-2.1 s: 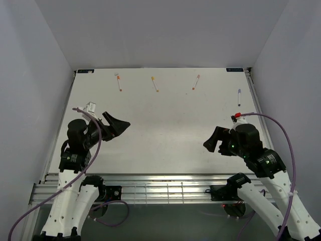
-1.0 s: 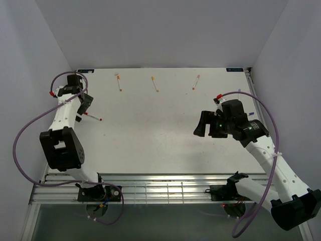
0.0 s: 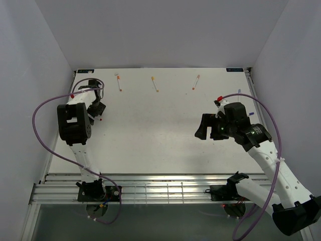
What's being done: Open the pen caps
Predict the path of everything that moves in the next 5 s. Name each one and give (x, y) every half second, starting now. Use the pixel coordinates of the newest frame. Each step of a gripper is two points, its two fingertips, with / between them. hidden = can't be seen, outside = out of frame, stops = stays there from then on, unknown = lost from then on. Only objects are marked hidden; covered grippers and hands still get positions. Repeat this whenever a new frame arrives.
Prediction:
white pen with red end: (93, 117) (92, 117) (96, 121) (135, 116) (151, 136) (156, 140) (157, 140) (158, 141) (157, 142) (155, 138) (153, 133)
red pen cap: hidden hidden (90, 117) (135, 105) (154, 124) (159, 128) (159, 128) (160, 129) (160, 129) (158, 126) (156, 120)
robot's left gripper: (91, 125)/(99, 116) (94, 121)/(95, 119) (99, 122)/(99, 122) (137, 119)/(137, 119) (151, 140)/(151, 140) (156, 143)/(156, 143) (157, 143)/(157, 143) (154, 141)/(162, 142) (158, 145)/(162, 146) (158, 143)/(159, 143) (154, 132)/(156, 132)
robot's right gripper: (196, 134)/(210, 134) (196, 134)/(210, 134) (195, 134)/(210, 134) (184, 132)/(195, 132) (165, 125)/(173, 125) (155, 125)/(160, 125) (154, 125)/(155, 125) (155, 127)/(156, 127) (154, 127)/(155, 127) (154, 126)/(155, 126) (153, 115)/(154, 116)

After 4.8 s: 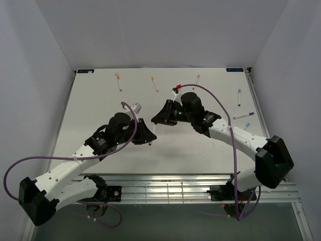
white pen with red end: (152, 134) (153, 133) (149, 130) hidden hidden (137, 126) stops
red pen cap: (155, 122) (156, 118) (166, 116) (173, 123) (173, 122) (172, 119) (170, 122) stops
robot's left gripper: (154, 136)/(155, 136) (153, 135)/(154, 135) (149, 132)/(150, 132) (138, 126)/(139, 126) (135, 127)/(137, 127) (136, 129)/(138, 129) (135, 128)/(138, 128) (132, 129)/(139, 127) (122, 120)/(136, 117) (113, 90)/(125, 87) (116, 88)/(125, 87)
robot's right gripper: (152, 120)/(153, 120) (151, 116)/(153, 116) (163, 114)/(164, 114) (170, 124)/(171, 124) (172, 122)/(173, 122) (170, 119)/(172, 119) (169, 122)/(171, 121) (167, 122)/(171, 122) (163, 120)/(174, 120) (164, 117)/(175, 116) (167, 121)/(178, 119)

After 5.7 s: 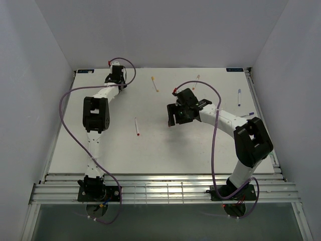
white pen with orange end: (119, 84) (119, 85) (133, 94) (139, 120) (141, 123) (140, 125) (140, 127) (140, 128) (136, 121) (140, 128) (135, 126)
orange pen cap: hidden hidden (135, 83) (142, 109) (144, 112) hidden hidden hidden hidden hidden hidden
robot's left gripper: (117, 86)/(121, 85) (118, 87)/(118, 87) (133, 96)/(133, 96) (138, 123)/(138, 123) (140, 126)/(140, 126) (140, 128)/(140, 128) (138, 128)/(144, 128) (144, 130)/(145, 130) (138, 120)/(138, 120) (144, 130)/(144, 130) (139, 129)/(139, 129)
robot's right gripper: (169, 124)/(180, 122) (169, 122)/(180, 120) (167, 123)/(177, 122) (156, 118)/(161, 118) (144, 115)/(148, 116) (140, 115)/(141, 115) (139, 115)/(139, 115) (138, 116)/(139, 117) (131, 106)/(132, 106) (141, 112)/(142, 112) (152, 113)/(153, 113)

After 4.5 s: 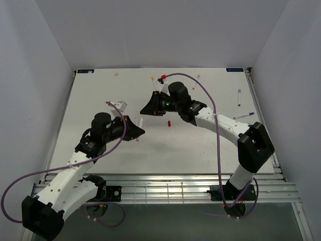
white pen with orange end: (140, 129) (135, 126) (131, 128) (130, 126) (131, 126) (133, 127) stops
robot's left gripper: (144, 130)/(144, 130) (139, 129)/(139, 129) (134, 130)/(135, 130) (130, 126)/(130, 126) (133, 128)/(133, 128) (133, 129)/(135, 128) (132, 129)/(136, 126) (124, 130)/(133, 124) (123, 132)/(131, 126) (123, 126)/(131, 120) (124, 122)/(133, 116)
robot's right gripper: (141, 112)/(142, 112) (152, 113)/(153, 113) (170, 121)/(171, 121) (176, 127)/(178, 127) (175, 124)/(176, 124) (173, 123)/(176, 123) (172, 123)/(176, 123) (171, 117)/(178, 117) (162, 96)/(169, 95) (160, 92)/(167, 90) (158, 90)/(165, 89)

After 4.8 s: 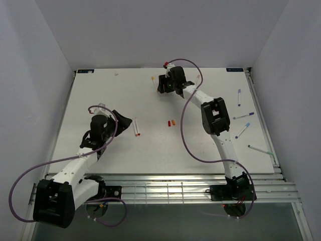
white pen with yellow end: (155, 85) (155, 85) (154, 85) (154, 85) (154, 85) hidden hidden hidden (156, 84) (163, 120) (161, 120)
yellow pen cap: (153, 78) (153, 78) (153, 78) (153, 78) hidden hidden hidden hidden (159, 76) (168, 110) (166, 111)
robot's left gripper: (123, 126)/(131, 120) (126, 115)/(135, 110) (129, 108)/(139, 102) (138, 91)/(147, 87) (148, 80)/(156, 79) (151, 85)/(158, 84) (150, 87)/(155, 86) (153, 87)/(154, 87) (154, 87)/(155, 87) (160, 122)/(161, 122) (159, 123)/(160, 123)
robot's right gripper: (158, 90)/(165, 88) (157, 86)/(163, 85) (153, 90)/(158, 88) (155, 94)/(160, 93) (181, 85)/(187, 85) (194, 96)/(201, 95) (197, 97)/(204, 97) (198, 99)/(204, 99) (191, 106)/(197, 107) (172, 118)/(176, 120) (168, 112)/(170, 113)

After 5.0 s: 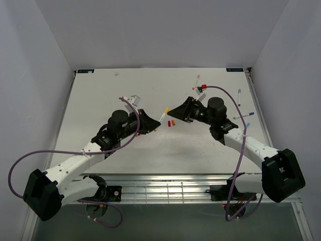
white pen with yellow end: (161, 120) (161, 121) (161, 122) (161, 125) (159, 124) hidden hidden (128, 131) (130, 130) stops
yellow pen cap: (167, 110) (166, 111) (165, 113) (164, 115) hidden hidden (183, 120) (180, 127) (180, 126) (178, 122) (177, 122)
robot's left gripper: (159, 123)/(160, 123) (159, 124)/(160, 124) (160, 125)/(161, 125) (160, 128)/(166, 128) (163, 128)/(163, 128) (155, 124)/(156, 124) (132, 133)/(133, 133) (127, 132)/(127, 132) (128, 131)/(130, 130) (126, 129)/(132, 127) (124, 130)/(133, 126)
robot's right gripper: (168, 112)/(171, 114) (165, 110)/(167, 112) (162, 110)/(163, 111) (161, 114)/(161, 114) (158, 114)/(159, 114) (159, 102)/(161, 102) (182, 120)/(183, 120) (179, 128)/(180, 128) (179, 126)/(180, 126) (178, 122)/(179, 122) (176, 122)/(178, 122)

